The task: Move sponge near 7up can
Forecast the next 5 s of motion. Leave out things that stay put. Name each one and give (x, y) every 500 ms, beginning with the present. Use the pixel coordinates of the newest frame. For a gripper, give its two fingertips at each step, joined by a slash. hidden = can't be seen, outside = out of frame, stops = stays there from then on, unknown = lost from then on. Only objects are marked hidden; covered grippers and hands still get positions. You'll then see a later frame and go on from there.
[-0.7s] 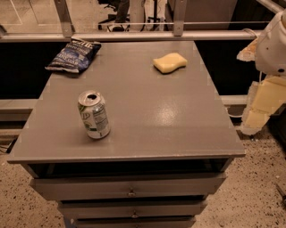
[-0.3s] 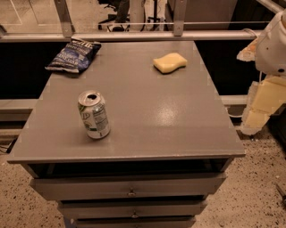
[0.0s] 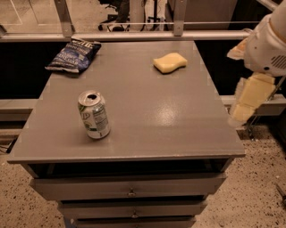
yellow sponge: (170, 63) (170, 63) (170, 63) (170, 63) (170, 63) (170, 63) (171, 60) (167, 60) (161, 59) (153, 60) (146, 72)
robot gripper: (233, 124)/(228, 55) (208, 104)/(210, 48) (193, 91)/(201, 44) (183, 81)/(196, 42) (173, 71)/(191, 40) (171, 72)/(188, 44) (172, 69)/(181, 53) (171, 65)/(176, 55) (168, 61)/(170, 54) (164, 60)/(164, 54) (160, 71)/(159, 62)

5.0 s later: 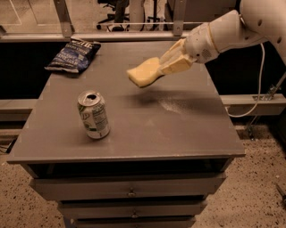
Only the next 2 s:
yellow sponge: (146, 72) (134, 96) (129, 109) (126, 115) (124, 122)
7up can: (94, 115) (94, 115) (92, 116) (88, 118) (85, 120)
robot gripper: (160, 71)/(159, 62) (149, 93)/(147, 84) (144, 108)/(139, 90) (142, 118)/(134, 88) (140, 128)/(129, 85)

